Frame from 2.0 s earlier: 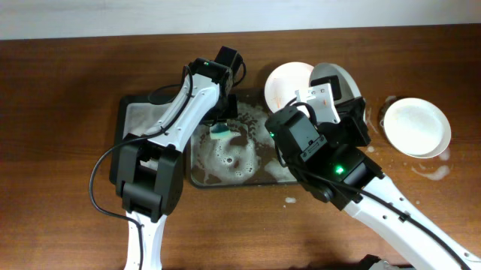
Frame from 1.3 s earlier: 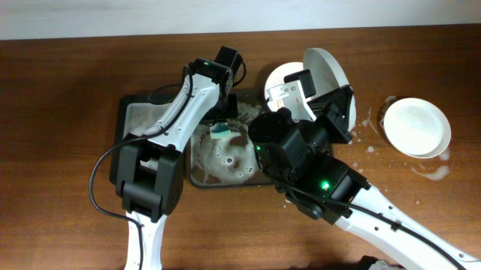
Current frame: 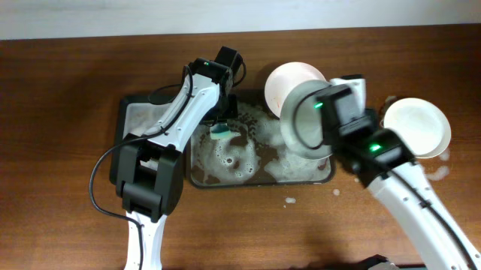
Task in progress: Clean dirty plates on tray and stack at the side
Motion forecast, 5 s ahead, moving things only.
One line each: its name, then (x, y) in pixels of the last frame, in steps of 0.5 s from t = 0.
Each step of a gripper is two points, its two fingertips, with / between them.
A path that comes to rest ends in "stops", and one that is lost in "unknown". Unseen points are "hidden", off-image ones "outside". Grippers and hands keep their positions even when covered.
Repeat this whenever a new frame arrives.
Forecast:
grey plate: (313, 120) (372, 118) (419, 119) (417, 127) stops
pale pink plate: (296, 92) (296, 92) (296, 92) (296, 92) (291, 99) (271, 124) (269, 123) (262, 120) (256, 124) (247, 140) (250, 134)
green and yellow sponge: (219, 129) (219, 129) (219, 129) (219, 129) (219, 129) (219, 129) (219, 129) (219, 129) (220, 128) (222, 124) (233, 127)
robot's left gripper: (220, 121)/(220, 121) (220, 121)/(220, 121) (220, 121)/(220, 121) (220, 120)/(220, 120) (220, 120)/(220, 120) (220, 120)/(220, 120) (220, 120)/(220, 120) (220, 120)/(220, 120) (220, 120)/(220, 120) (223, 116)/(223, 116) (232, 127)/(232, 127)
robot's right gripper: (351, 115)/(351, 115) (451, 130)/(451, 130) (444, 132)/(451, 143) (360, 111)/(369, 117) (312, 119)/(317, 122) (290, 127)/(302, 133) (288, 94)/(304, 90) (291, 117)/(291, 117) (283, 132)/(284, 132) (276, 145)/(277, 145) (280, 137)/(281, 137)

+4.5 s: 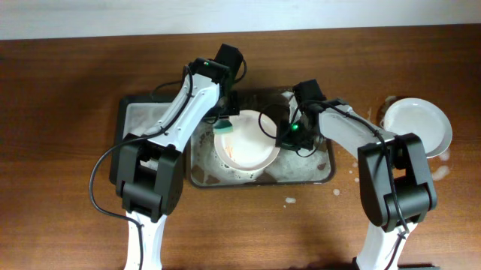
pale pink plate: (247, 140) (250, 134) (254, 128) stops
green and yellow sponge: (222, 124) (233, 127) (243, 130) (247, 121) (248, 110) (250, 99) (250, 103) hidden hidden (243, 131) (235, 124)
robot's left gripper: (223, 116)/(223, 116) (232, 127)/(232, 127) (249, 125)/(249, 125) (245, 125)/(245, 125) (243, 110)/(243, 110) (238, 91)/(238, 91) (258, 114)/(258, 114) (238, 106)/(238, 106) (219, 107)/(219, 107) (244, 125)/(244, 125) (223, 120)/(223, 120)
robot's right gripper: (276, 145)/(277, 145) (280, 137)/(281, 137) stops

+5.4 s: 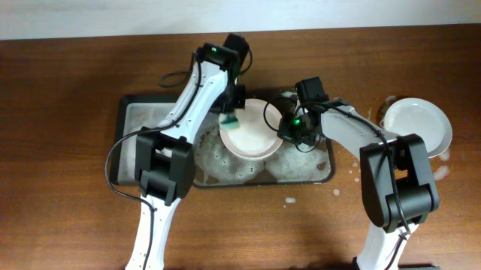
pale pink plate: (251, 128) (251, 128) (250, 128) (258, 124) (279, 114) (300, 104) (310, 100) (309, 105) (310, 107) (316, 109) (322, 112)
green and yellow sponge: (228, 119) (229, 124) (230, 130) (229, 132) (228, 128) (226, 124) stops
robot's left gripper: (230, 113)/(230, 113) (257, 131)/(257, 131) (233, 130)/(233, 130) (221, 125)/(221, 125) (215, 109)/(215, 109) (225, 116)/(225, 116) stops
robot's right gripper: (282, 137)/(282, 137) (283, 136)/(283, 136) (283, 136)/(283, 136) (279, 137)/(279, 137) (298, 130)/(298, 130) (336, 109)/(336, 109) (335, 106)/(335, 106) (337, 106)/(337, 106) (331, 109)/(331, 109) (331, 114)/(331, 114) (324, 117)/(325, 116)

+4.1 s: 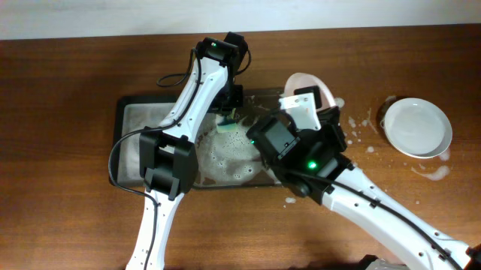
pale pink plate: (310, 107) (317, 110) (323, 113) (332, 93) (362, 103) (421, 111) (412, 125) (405, 128) stops
green and yellow sponge: (226, 122) (227, 122) (228, 122) (228, 122) (228, 122) (228, 122) (228, 121) (193, 102) (165, 114) (159, 143) (159, 139)
robot's left gripper: (227, 115)/(227, 115) (227, 115)/(227, 115) (228, 115)/(228, 115) (229, 115)/(229, 115) (229, 115)/(229, 115) (230, 114)/(230, 114) (230, 116)/(230, 116) (204, 64)/(204, 64) (151, 113)/(151, 113) (137, 125)/(173, 118) (123, 91)/(165, 80)
robot's right gripper: (339, 109)/(339, 109) (334, 114)/(334, 114) (333, 113)/(334, 113) (373, 96)/(374, 96) (387, 109)/(388, 110) (452, 141)/(452, 141) (429, 148)/(433, 155) (390, 103)/(412, 118) (354, 106)/(381, 116) (355, 108)/(383, 118) (386, 110)/(437, 113)

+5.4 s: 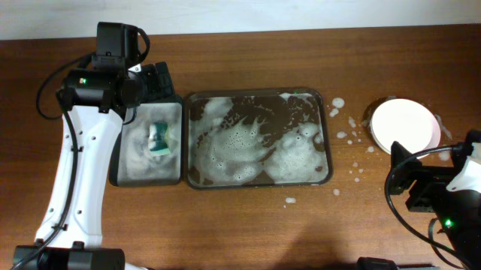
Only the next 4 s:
robot's left gripper: (123, 91)/(165, 81) (124, 91)/(165, 81) (124, 91)/(165, 81) (124, 91)/(165, 81) (119, 86)/(160, 74) (103, 166)/(142, 155) (109, 174)/(150, 167) (113, 175)/(153, 169) (113, 175)/(153, 169)
robot's right gripper: (394, 144)/(450, 147) (351, 154)/(396, 150) (331, 166)/(371, 159) stops

